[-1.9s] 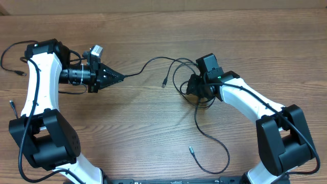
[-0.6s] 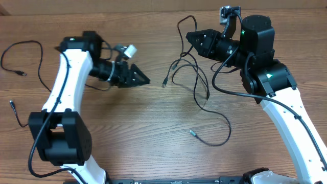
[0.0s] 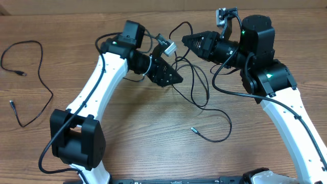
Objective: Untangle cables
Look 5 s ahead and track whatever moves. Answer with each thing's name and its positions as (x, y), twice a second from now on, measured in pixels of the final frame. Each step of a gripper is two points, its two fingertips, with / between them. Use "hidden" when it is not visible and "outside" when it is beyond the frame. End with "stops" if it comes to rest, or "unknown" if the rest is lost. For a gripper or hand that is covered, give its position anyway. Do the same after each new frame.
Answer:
black cable with silver plugs: (198, 89) (198, 88) (198, 88) (199, 89) (200, 92) (203, 97) (201, 93) (183, 70) (152, 62) (125, 55) (116, 53)
robot's left gripper: (172, 71)/(183, 79) (178, 62)/(190, 70) (184, 72)/(192, 78) (198, 80)/(199, 80) (196, 81)/(196, 81) (194, 81)/(194, 81) (189, 76)/(189, 76) (183, 42)/(183, 42) (143, 18)/(143, 18) (107, 13)/(107, 13) (100, 13)/(100, 13)
robot's right gripper: (186, 39)/(186, 39) (185, 37)/(185, 37) (185, 37)/(185, 37) (184, 37)/(184, 37) (200, 50)/(200, 50) (228, 79)/(228, 79) (232, 90)/(233, 90) (221, 85)/(241, 96) (213, 86)/(233, 98) (203, 86)/(210, 90) (188, 99)/(189, 100)

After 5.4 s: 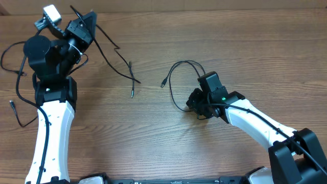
black cable with silver plugs: (108, 52) (77, 64) (57, 81) (52, 82) (48, 83) (43, 85) (43, 87) (41, 88) (39, 90) (41, 95) (42, 96)
robot's left gripper: (91, 16)/(91, 16) (26, 45)/(27, 45) outside outside/(3, 85) (40, 68)/(40, 67) (78, 71)/(78, 70) (78, 78)/(78, 78) (65, 81)/(66, 80) (75, 60)/(84, 52) (113, 84)/(121, 73) (149, 92)/(164, 86)
robot's right gripper: (189, 104)/(190, 105) (189, 103)/(191, 104) (189, 103)/(191, 104) (189, 102)/(190, 103) (189, 102)/(191, 103) (189, 102)/(191, 103) (189, 102)/(191, 103) (189, 102)/(191, 103) (189, 101)/(191, 103) (188, 98)/(192, 101) (203, 92)/(206, 95)

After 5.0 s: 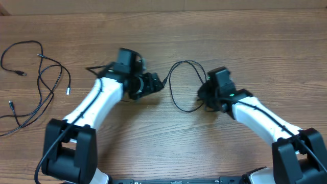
looped black USB cable: (186, 82) (186, 82) (186, 82) (173, 91) (155, 100) stops
robot's left gripper: (149, 92)/(164, 86) (163, 95)/(178, 91) (169, 97)/(172, 96) (145, 103)/(148, 104) (109, 103)/(128, 106) (146, 101)/(154, 102) (163, 111)/(168, 113) (157, 119)/(164, 121) (142, 117)/(144, 118) (148, 112)/(157, 117) (162, 113)/(172, 118)
robot's right gripper: (203, 92)/(206, 95) (210, 96)/(214, 102) (206, 96)/(210, 102) (207, 96)/(211, 102) (207, 96)/(211, 102) (208, 98)/(210, 100) stops

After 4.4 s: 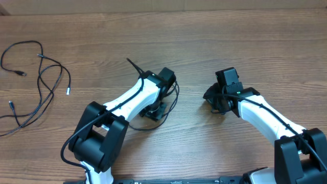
looped black USB cable: (155, 101) (155, 101) (155, 101) (155, 101) (155, 101) (155, 101) (155, 101) (155, 101) (154, 101) (152, 99) (130, 83)
robot's left gripper: (143, 113)/(152, 118) (160, 113)/(170, 118) (162, 112)/(173, 116) (161, 112)/(168, 116) (156, 112)/(156, 112) (136, 113)/(137, 113) (145, 113)/(150, 115) (153, 113)/(164, 119) (158, 116)/(163, 119) (156, 113)/(156, 113) (140, 84)/(140, 84)

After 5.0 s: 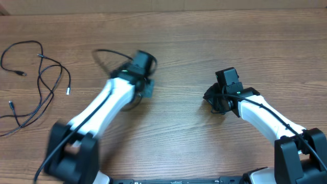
looped black USB cable: (130, 83) (66, 69) (34, 82) (30, 88) (31, 90) (30, 91) (31, 93) stops
robot's left gripper: (140, 84)/(140, 84) (71, 42)/(71, 42) (18, 67)/(18, 66) (17, 76)/(18, 75) (20, 84)/(34, 63) (50, 91)/(65, 70) (82, 101)/(101, 86) (102, 109)/(123, 100) stops
robot's right gripper: (208, 97)/(211, 101) (208, 97)/(211, 101) (208, 97)/(211, 101) (208, 97)/(211, 101) (208, 97)/(211, 101) (205, 92)/(214, 103) (206, 86)/(221, 102) (211, 91)/(229, 105) stops

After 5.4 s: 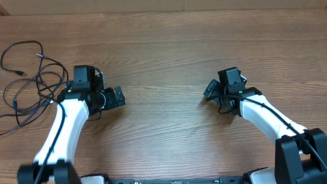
robot's left gripper: (102, 106)/(123, 98) (95, 94)/(119, 87) (96, 88)/(120, 86) (99, 107)/(121, 104) (100, 118)/(122, 115) (90, 109)/(116, 108) stops
robot's right gripper: (211, 90)/(229, 104) (211, 90)/(229, 104) (211, 90)/(229, 104) (211, 90)/(229, 104) (211, 90)/(229, 104) (211, 90)/(229, 104) (211, 90)/(229, 104) (211, 90)/(229, 104) (211, 90)/(229, 104) (211, 89)/(229, 103) (224, 68)/(241, 84)

